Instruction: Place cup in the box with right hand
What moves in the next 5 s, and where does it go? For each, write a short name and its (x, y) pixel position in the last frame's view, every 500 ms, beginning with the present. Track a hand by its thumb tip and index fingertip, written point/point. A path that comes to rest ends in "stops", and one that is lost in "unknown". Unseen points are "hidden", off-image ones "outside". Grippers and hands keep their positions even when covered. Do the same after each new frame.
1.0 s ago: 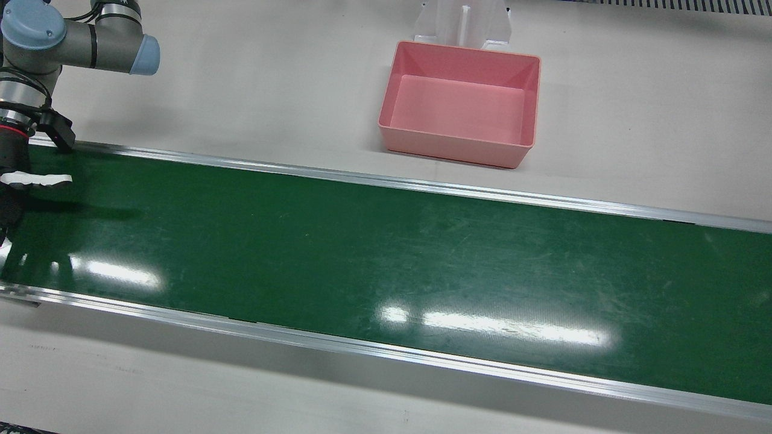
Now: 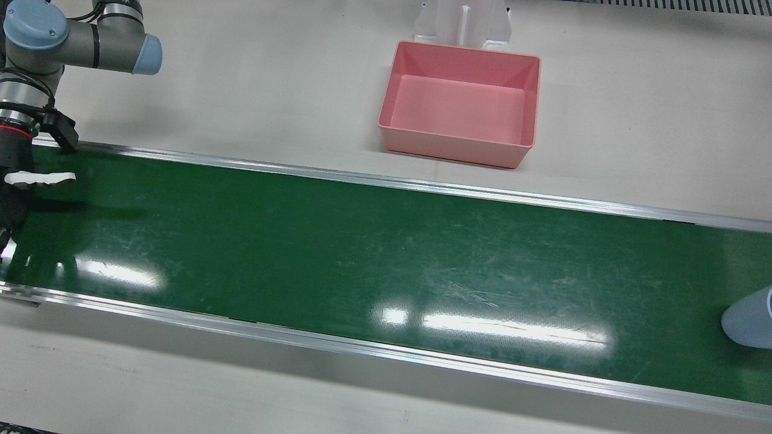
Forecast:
blue plastic cup: (760, 317) (680, 303) (600, 289) (536, 279) (472, 269) (389, 258) (288, 245) (208, 234) (129, 224) (80, 215) (37, 208)
white robot hand: (75, 176)/(0, 272) (76, 177)/(1, 273) (77, 178)/(3, 274) (79, 178)/(4, 275) (81, 177)/(5, 276) (84, 177)/(8, 277) (87, 177)/(13, 277) (89, 177)/(15, 277) (90, 177)/(17, 277) (85, 186)/(39, 260) (78, 197)/(65, 240)

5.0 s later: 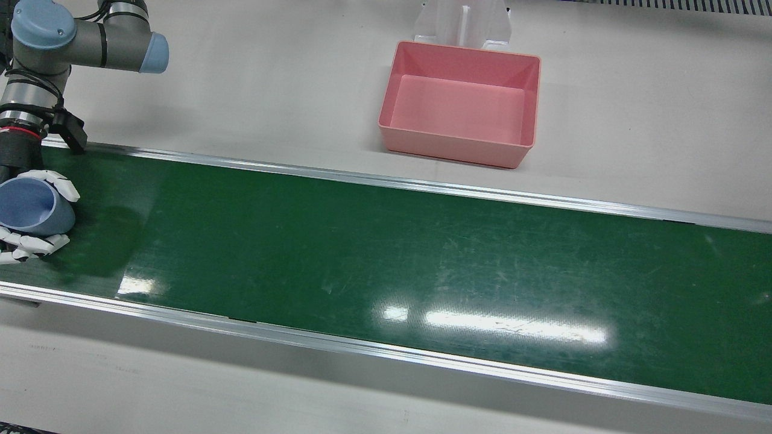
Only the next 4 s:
blue plastic cup: (34, 207) (102, 168) (200, 128) (320, 88) (440, 48) (452, 75) (452, 84) stops
white robot hand: (77, 198)/(68, 239) (148, 156)/(140, 208) (238, 108)/(240, 169) (342, 56)/(360, 123) (446, 4)/(480, 77) (447, 0)/(476, 82) (321, 26)/(330, 108) (149, 63)/(134, 141) (31, 88)/(0, 163)

